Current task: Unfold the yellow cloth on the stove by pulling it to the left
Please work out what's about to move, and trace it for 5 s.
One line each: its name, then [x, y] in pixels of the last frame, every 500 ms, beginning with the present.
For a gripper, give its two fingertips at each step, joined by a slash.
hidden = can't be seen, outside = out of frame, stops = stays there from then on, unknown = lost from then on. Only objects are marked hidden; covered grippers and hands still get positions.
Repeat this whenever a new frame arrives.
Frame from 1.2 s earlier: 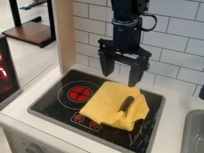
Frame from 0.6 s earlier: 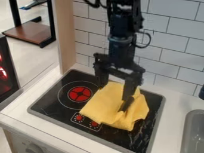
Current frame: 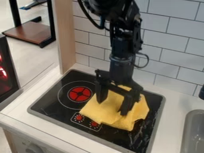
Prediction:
yellow cloth: [115, 106] [116, 106] [116, 106] [115, 106] [113, 105] [105, 104] [97, 103] [89, 102] [87, 102] stops
black robot gripper: [99, 103]/[123, 115] [107, 108]/[122, 117] [112, 112]/[116, 115] [109, 110]/[113, 113] [92, 92]/[96, 94] [74, 95]/[83, 96] [56, 98]/[69, 98] [39, 101]/[55, 100] [28, 84]/[54, 87] [26, 67]/[56, 72] [27, 65]/[56, 69]

